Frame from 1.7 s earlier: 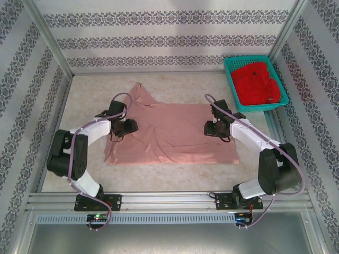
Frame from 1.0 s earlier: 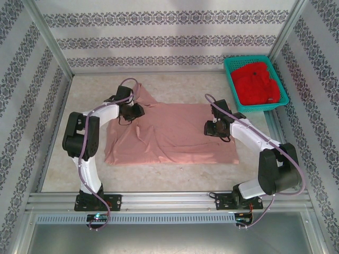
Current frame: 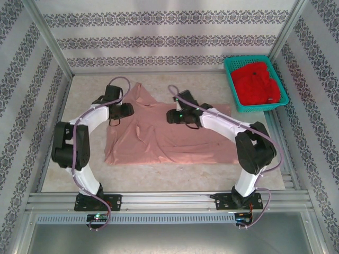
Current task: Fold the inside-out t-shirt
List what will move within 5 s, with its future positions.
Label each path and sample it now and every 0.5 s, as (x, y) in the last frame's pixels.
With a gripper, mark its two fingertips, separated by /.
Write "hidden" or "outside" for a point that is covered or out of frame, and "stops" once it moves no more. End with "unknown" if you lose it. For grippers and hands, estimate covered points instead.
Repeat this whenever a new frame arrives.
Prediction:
robot's left gripper: (122, 114)/(130, 112) (132, 97)/(140, 95) (135, 86)/(143, 85) (137, 86)/(140, 85) (137, 88)/(140, 87) (140, 86)/(140, 86) (140, 86)/(140, 86) (138, 87)/(138, 87) (130, 86)/(130, 86) stops
robot's right gripper: (169, 118)/(178, 117) (196, 115)/(205, 116) (195, 117)/(204, 118) (195, 118)/(203, 119) (195, 118)/(203, 119) (210, 110)/(219, 112) (217, 106)/(225, 108) (212, 106)/(220, 107) (204, 106)/(212, 106) (214, 99)/(223, 100) (216, 99)/(225, 100)

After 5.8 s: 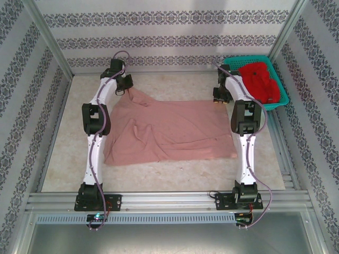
pink t-shirt: (167, 130) (167, 130) (168, 130) (169, 132) (169, 136) (169, 138) stops
robot's left gripper: (129, 86)/(129, 85) (131, 83)/(131, 83) (129, 78)/(129, 78) (123, 104)/(123, 104) (123, 118)/(123, 118) (123, 136)/(123, 136) (124, 142)/(124, 142) stops
robot's right gripper: (218, 102)/(224, 103) (220, 100)/(220, 100) (223, 95)/(223, 95) (225, 105)/(226, 105) (227, 115)/(228, 115) (227, 122)/(228, 122) (222, 126)/(229, 126) (212, 123)/(219, 123) (215, 135)/(222, 136) (169, 137)/(176, 135) (135, 146)/(140, 145)

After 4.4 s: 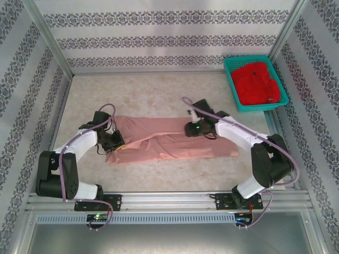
robot's right gripper: (188, 132)/(195, 131) (136, 145)/(141, 144) (137, 148)/(143, 147) (137, 147)/(138, 147) (138, 147)/(138, 147) (140, 150)/(140, 150) (144, 151)/(145, 151) stops

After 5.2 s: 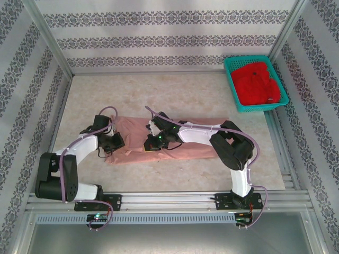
robot's left gripper: (122, 146)/(123, 145) (119, 148)/(120, 148) (115, 151)/(119, 148) (115, 137)/(123, 133) (111, 139)/(119, 136) (123, 132)/(130, 129) (118, 137)/(129, 133) (102, 135)/(118, 128) (107, 138)/(123, 131) (124, 139)/(135, 136) (133, 139)/(137, 138)
robot's right gripper: (145, 150)/(146, 150) (146, 147)/(146, 147) (147, 146)/(148, 146) (152, 146)/(156, 146) (143, 133)/(148, 132) (143, 138)/(147, 138) (152, 137)/(157, 138) (164, 130)/(173, 129) (166, 133)/(175, 132) (165, 135)/(173, 135) (165, 135)/(173, 135)

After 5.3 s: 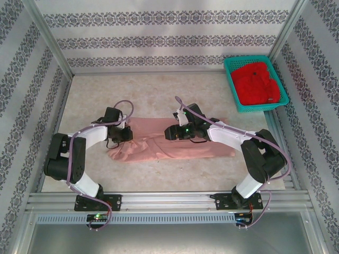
pink t-shirt: (169, 139) (149, 134) (152, 131) (161, 132) (166, 132) (169, 133) (170, 133) (172, 132) (175, 130) stops
robot's left gripper: (130, 137)/(131, 137) (101, 122)/(103, 122) (135, 116)/(137, 116) (149, 122)/(150, 123) (156, 123)/(157, 124) (164, 126)/(167, 127) (175, 128)/(183, 130) (195, 123)/(206, 124) (193, 121)/(208, 125) (158, 122)/(173, 122) (159, 125)/(173, 126)
robot's right gripper: (165, 136)/(174, 135) (190, 122)/(199, 124) (196, 125)/(206, 128) (197, 129)/(206, 132) (193, 134)/(202, 137) (192, 136)/(199, 139) (198, 136)/(205, 140) (206, 132)/(213, 137) (210, 130)/(218, 135) (192, 118)/(203, 120) (202, 114)/(209, 115)

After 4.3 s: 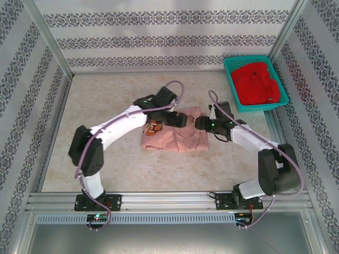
pink t-shirt: (175, 130) (176, 130) (178, 129) (179, 129) (179, 129) (182, 128) (181, 129) (180, 129) (172, 142) stops
robot's left gripper: (169, 121)/(184, 123) (158, 124)/(172, 124) (172, 133)/(186, 134) (175, 131)/(189, 134) (165, 128)/(179, 129) (165, 127)/(179, 129) (161, 123)/(175, 125) (157, 132)/(170, 132) (160, 161)/(174, 165) (150, 119)/(161, 119) (151, 141)/(155, 141)
robot's right gripper: (198, 124)/(207, 126) (193, 118)/(203, 119) (208, 112)/(216, 116) (199, 126)/(209, 129) (198, 138)/(203, 139) (210, 135)/(213, 136) (208, 134)/(215, 137) (206, 138)/(212, 140) (187, 114)/(193, 115) (200, 129)/(208, 131) (193, 128)/(198, 129)

